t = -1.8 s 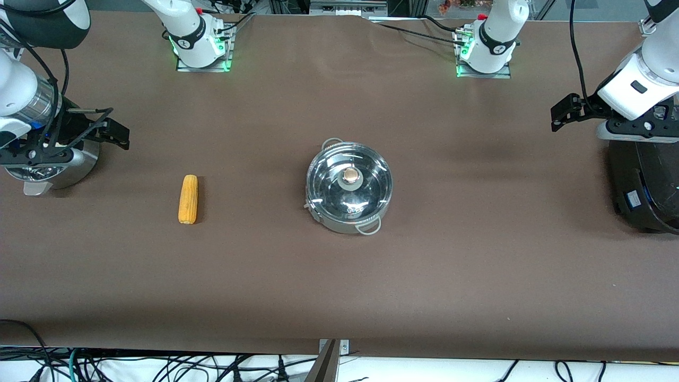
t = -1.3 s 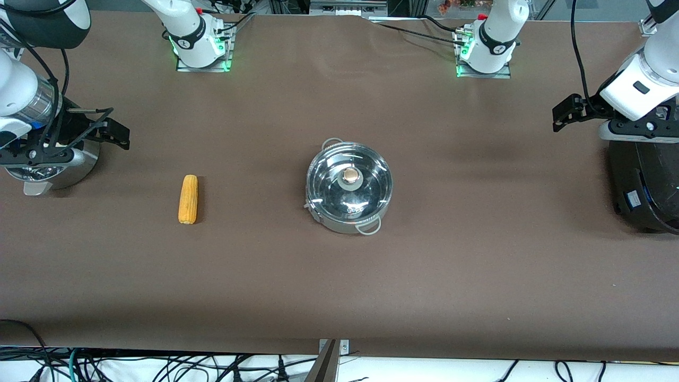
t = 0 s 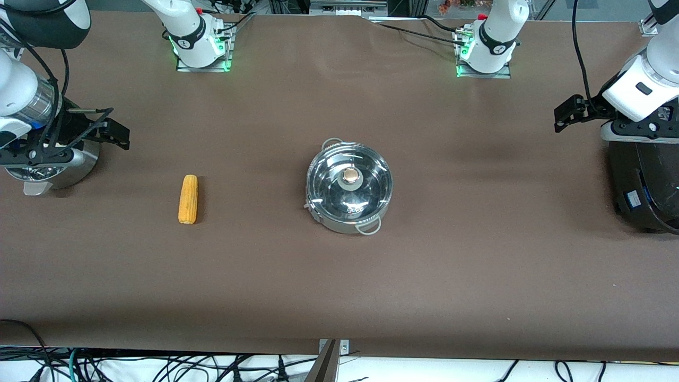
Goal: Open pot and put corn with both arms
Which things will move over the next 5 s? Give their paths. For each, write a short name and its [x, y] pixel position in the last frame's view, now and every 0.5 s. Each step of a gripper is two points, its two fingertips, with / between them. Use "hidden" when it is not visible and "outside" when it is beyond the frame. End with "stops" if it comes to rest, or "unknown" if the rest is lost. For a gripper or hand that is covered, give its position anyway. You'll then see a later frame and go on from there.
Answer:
robot's left gripper: [557, 128]/[600, 130] [557, 128]/[600, 130] [557, 128]/[600, 130] [557, 128]/[600, 130] [558, 128]/[601, 130] [555, 128]/[598, 131] [485, 128]/[526, 131] [385, 155]/[421, 155] [350, 164]/[384, 163] [345, 168]/[377, 164] [336, 176]/[368, 172]
robot's right gripper: [84, 147]/[126, 146] [88, 147]/[130, 146] [88, 150]/[130, 149] [88, 153]/[130, 151] [88, 153]/[129, 152] [90, 154]/[132, 152] [101, 159]/[141, 157] [128, 178]/[163, 176] [156, 197]/[186, 195] [168, 202]/[196, 200] [179, 199]/[199, 198]

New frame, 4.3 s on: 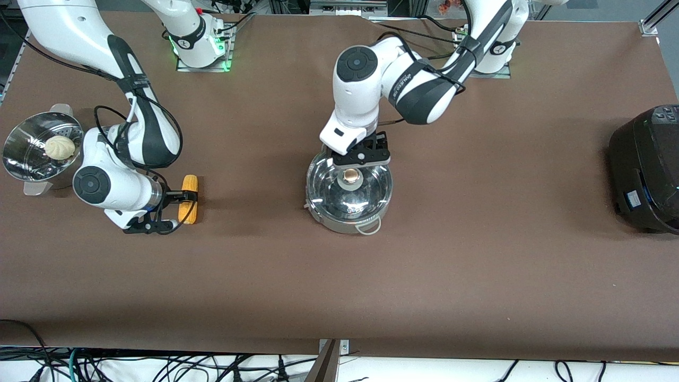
yellow corn cob: [188, 199] [186, 201] [184, 202] [182, 203] [184, 201] [187, 198] [204, 192] [234, 181] [273, 176] [314, 173] [351, 172]
glass pot lid with knob: [349, 181] [349, 181] [349, 181] [349, 181] [351, 181] [371, 183] [418, 190] [471, 200] [486, 207] [487, 214] [487, 220]
robot's left gripper: [340, 161]/[373, 157] [339, 175]/[371, 171] [335, 176]/[366, 172] [340, 177]/[361, 175] [342, 178]/[359, 176] [359, 178]/[376, 173] [406, 178]/[425, 174] [465, 195]/[486, 197] [508, 205]/[526, 211] [491, 218]/[506, 223] [488, 215]/[502, 220]
robot's right gripper: [163, 201]/[192, 199] [175, 200]/[201, 198] [182, 199]/[194, 198] [177, 203]/[187, 202] [182, 201]/[191, 199] [182, 198]/[191, 197] [184, 197]/[193, 196] [220, 184]/[230, 184] [284, 159]/[293, 160] [340, 165]/[349, 166] [346, 168]/[355, 169]

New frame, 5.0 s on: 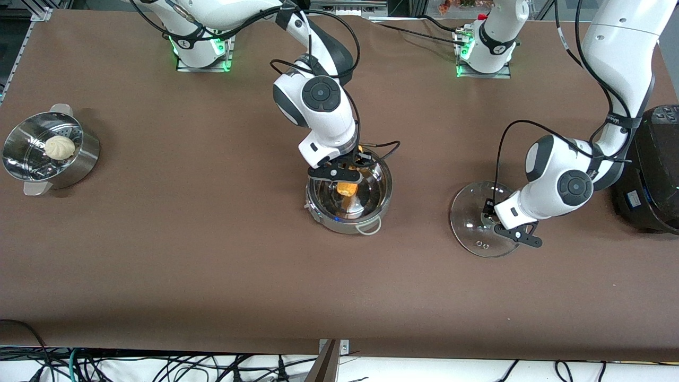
yellow corn cob: [351, 172] [345, 181] [352, 189] stops
robot's left gripper: [488, 215]/[502, 220] [487, 214]/[501, 219] [489, 214]/[506, 220] [487, 212]/[515, 221] [489, 214]/[516, 223] [489, 215]/[517, 224] [506, 210]/[537, 220] [537, 184]/[577, 194] [565, 157]/[613, 166] [572, 142]/[616, 145] [559, 136]/[603, 136]
robot's right gripper: [346, 169]/[355, 169] [338, 178]/[347, 179] [341, 176]/[359, 177] [335, 177]/[363, 178] [310, 187]/[341, 188] [248, 199]/[282, 201] [171, 181]/[209, 179] [92, 130]/[134, 128] [78, 131]/[119, 128] [70, 131]/[110, 129] [58, 135]/[100, 133]

